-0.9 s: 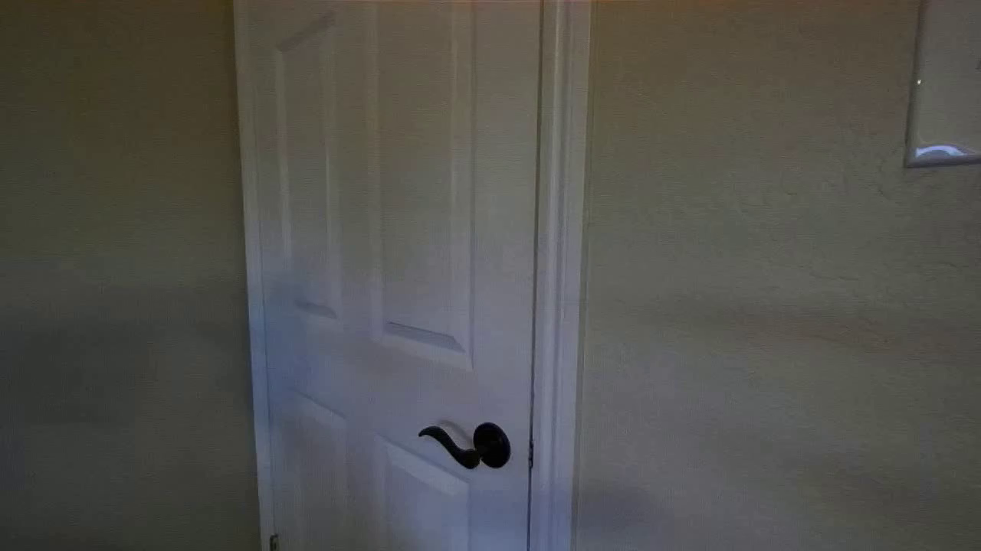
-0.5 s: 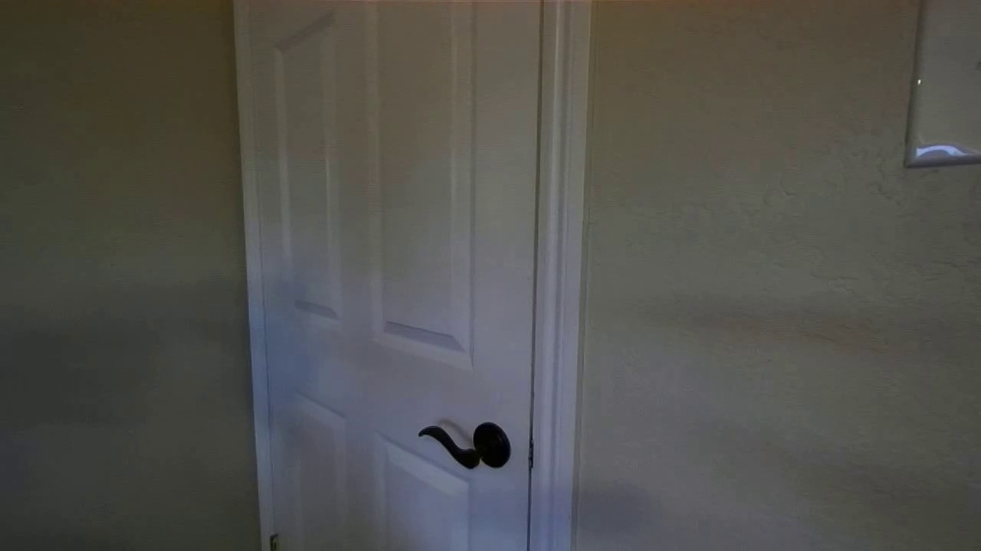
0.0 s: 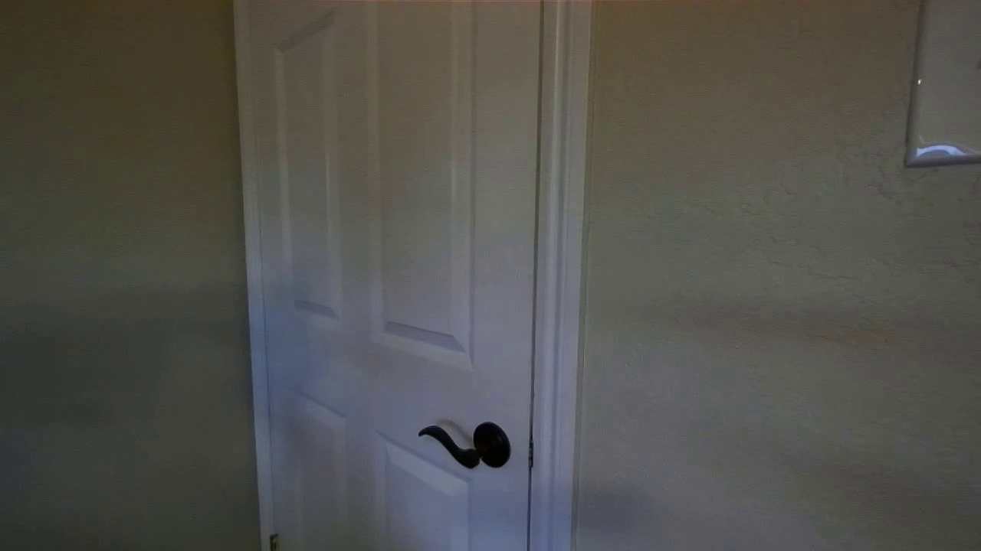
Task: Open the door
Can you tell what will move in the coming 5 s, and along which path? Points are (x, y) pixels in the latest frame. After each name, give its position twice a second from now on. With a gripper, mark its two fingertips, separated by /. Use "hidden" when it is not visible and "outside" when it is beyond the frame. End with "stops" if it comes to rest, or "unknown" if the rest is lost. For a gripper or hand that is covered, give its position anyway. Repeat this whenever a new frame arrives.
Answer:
gripper: outside outside/(23, 325) (151, 398)/(150, 349) (158, 402)/(159, 351) (242, 478)/(250, 415) (334, 474)/(348, 415) (383, 451)/(401, 398) (419, 444)/(433, 394) (438, 447)/(448, 402) (443, 459)/(449, 436) (443, 460)/(449, 439)

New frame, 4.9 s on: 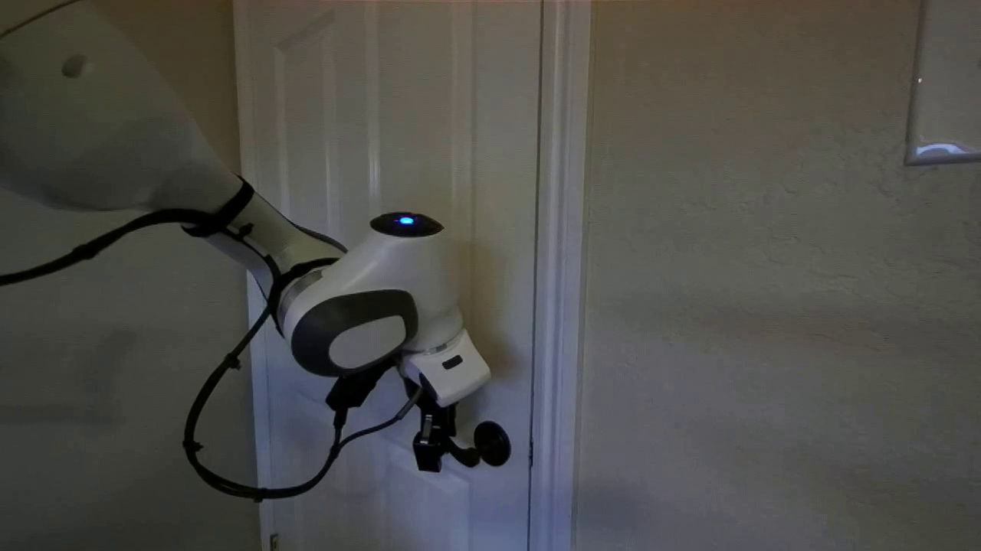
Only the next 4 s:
white panel door with black lever handle: (400, 275) (400, 275) (400, 275) (397, 275) (386, 277) (349, 279) (298, 282) (253, 282) (233, 282)
gripper: (443, 460)/(449, 439) (442, 468)/(447, 447) (445, 482)/(449, 464) (447, 490)/(450, 474) (409, 514)/(416, 498) (336, 514)/(353, 473) outside/(175, 487) outside/(77, 480) outside/(86, 458)

